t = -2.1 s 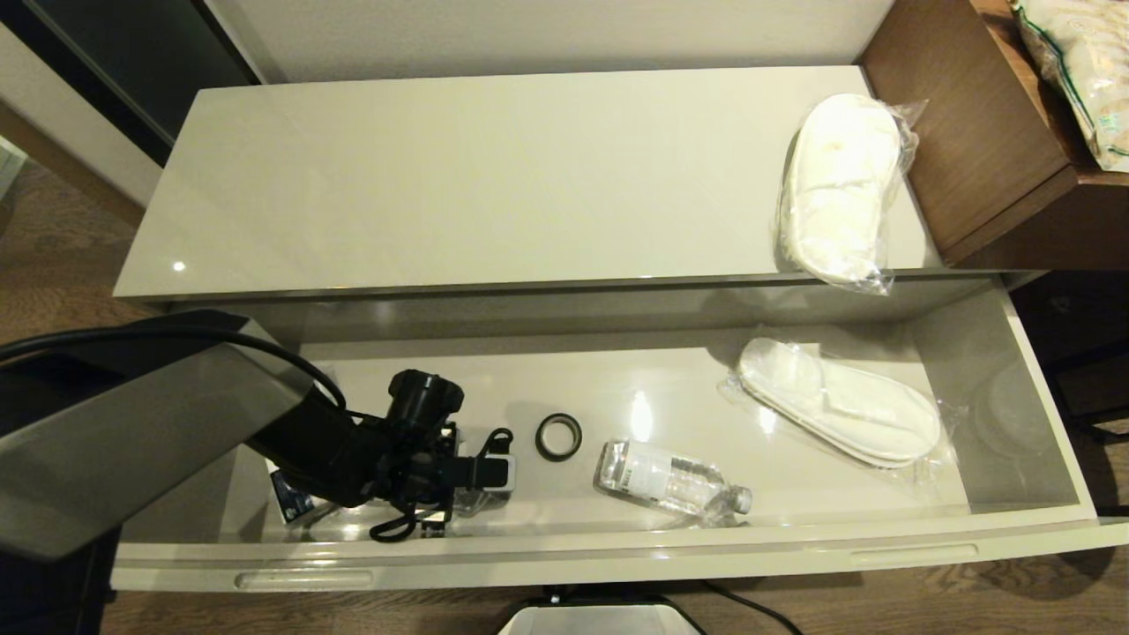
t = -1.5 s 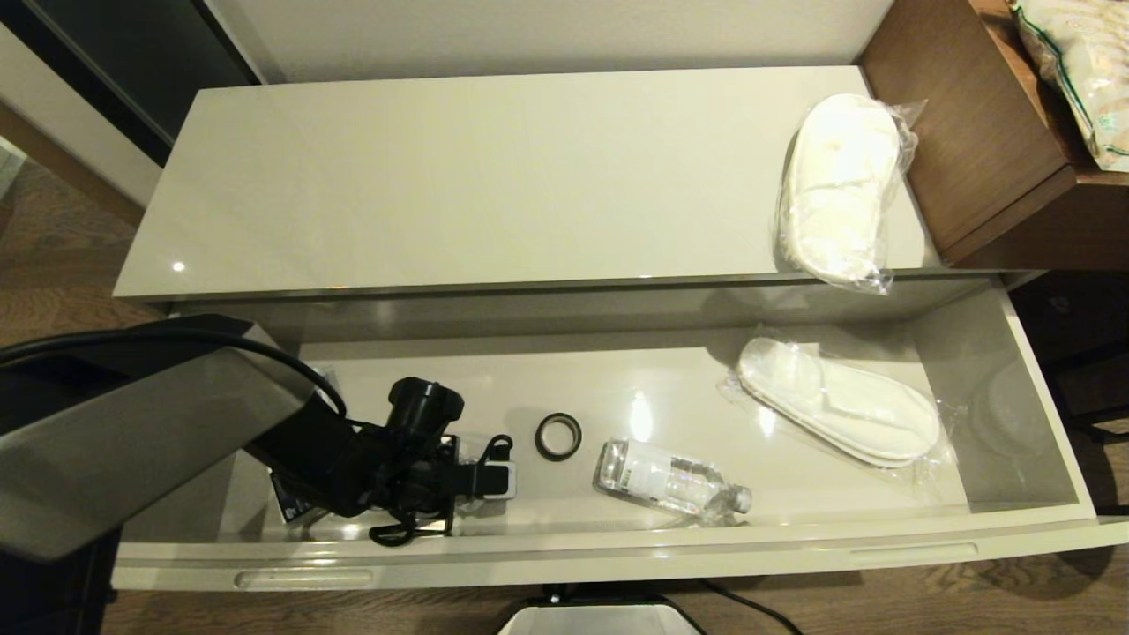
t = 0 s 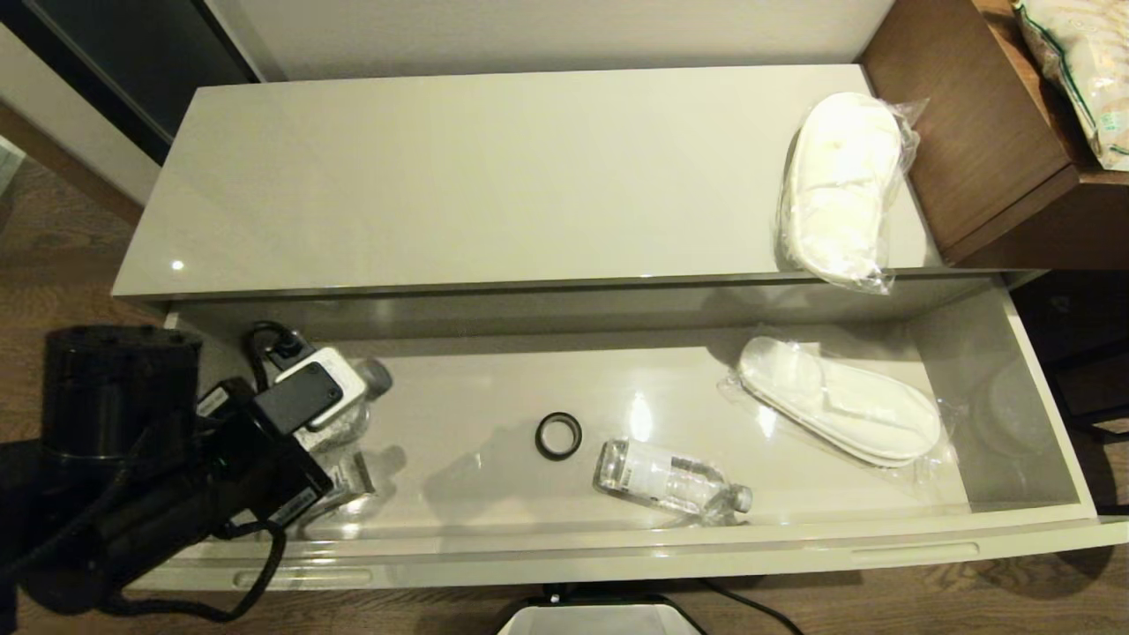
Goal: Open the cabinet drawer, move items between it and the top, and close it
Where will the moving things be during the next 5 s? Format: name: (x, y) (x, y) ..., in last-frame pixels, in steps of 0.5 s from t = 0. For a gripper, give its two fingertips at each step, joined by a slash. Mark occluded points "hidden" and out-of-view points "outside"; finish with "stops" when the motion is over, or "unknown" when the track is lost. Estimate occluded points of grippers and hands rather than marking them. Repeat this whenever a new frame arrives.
clear water bottle with grey cap: (296, 429) (262, 315) (296, 127) (317, 143) (321, 167) (324, 178) (305, 170) (282, 166) (277, 176) stops
robot's left gripper: (308, 409)/(343, 453) (251, 271)/(312, 300) (249, 107)/(314, 110) (282, 155)/(331, 142) (297, 201)/(343, 187) (319, 223)/(365, 212) (291, 219)/(344, 203) (276, 229)/(351, 207) (272, 228)/(359, 205) (273, 237)/(378, 225) (236, 212)/(310, 225)

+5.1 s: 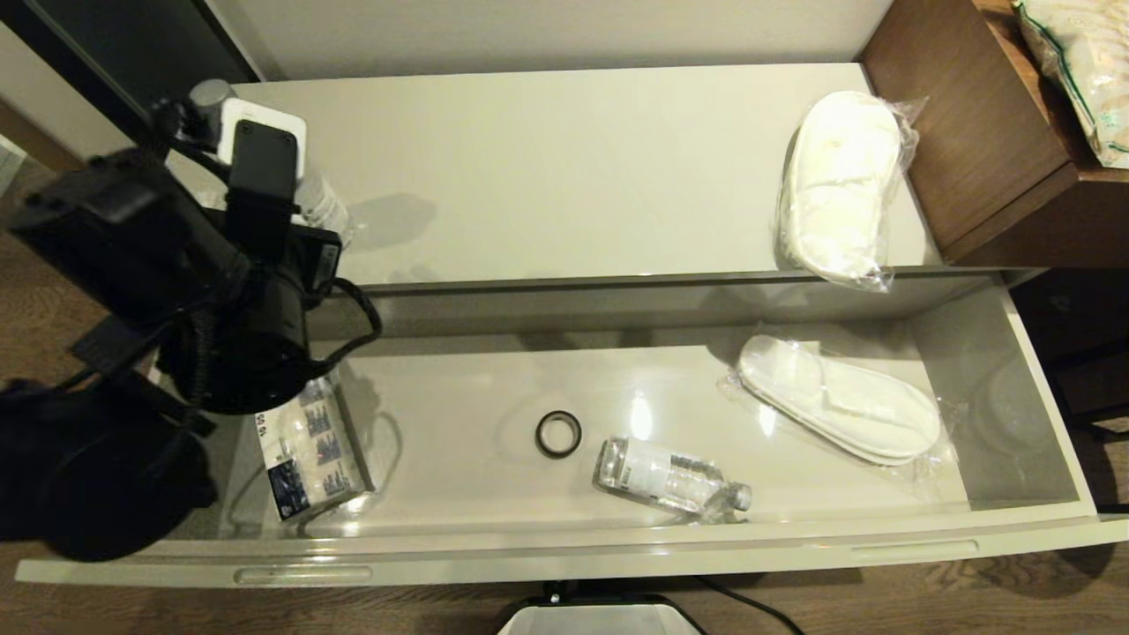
robot's left gripper: (224, 208)/(292, 222) outside outside outside outside outside outside outside (186, 304)/(256, 302) (220, 299)/(316, 295) (245, 244)/(348, 237)

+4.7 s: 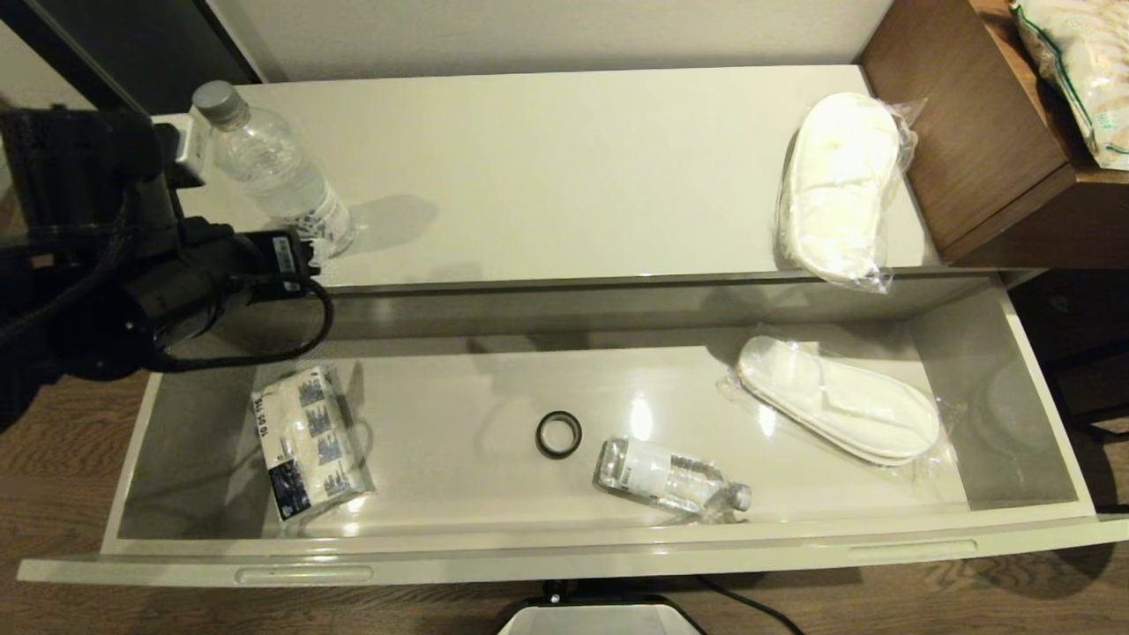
clear water bottle with grey cap: (277, 176) (277, 176) (277, 176) (276, 175) (276, 174) (273, 168) (261, 141) (321, 309) (393, 435) (455, 455) (500, 461)
robot's left gripper: (224, 266)/(325, 258) (248, 233)/(352, 226) (238, 222)/(342, 213) (252, 223)/(351, 211) (257, 216)/(346, 203) (272, 205)/(327, 197) (249, 184)/(314, 191) (288, 303)/(339, 346) (360, 416)/(386, 467) (438, 455)/(452, 498) (476, 477)/(486, 514)

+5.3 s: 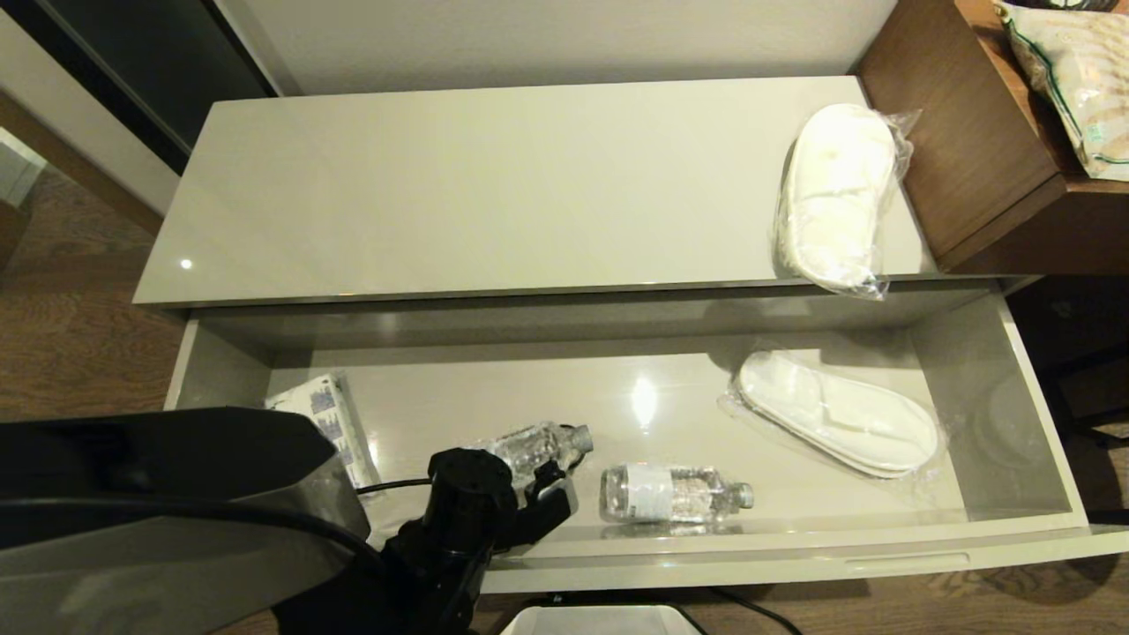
clear water bottle with grey cap: (503, 466) (561, 414) (573, 396) (538, 376) (449, 373) (460, 368) (476, 379) (465, 351) (459, 340) (458, 346) (450, 406)
robot's left gripper: (488, 482)/(495, 519) (512, 428)/(522, 458) (519, 415)/(529, 446) (489, 389)/(504, 418) (419, 371)/(440, 402) (437, 367)/(455, 398) (467, 367)/(474, 401) (459, 336)/(457, 370) (454, 308)/(454, 359) (430, 285)/(433, 351) (413, 294)/(415, 370)

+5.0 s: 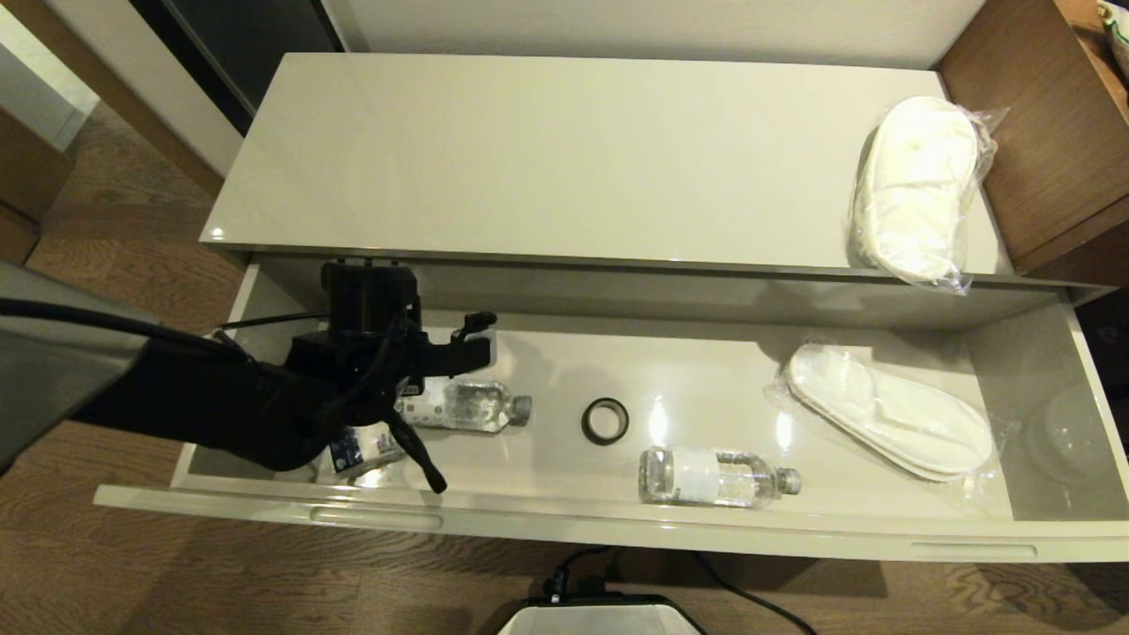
clear water bottle with grey cap: (450, 406) (441, 456) stops
robot's left gripper: (413, 294)/(415, 370) (430, 302)/(434, 373) (424, 296)/(432, 368) (394, 246)/(413, 325) (217, 119)/(304, 235) outside outside outside outside outside outside

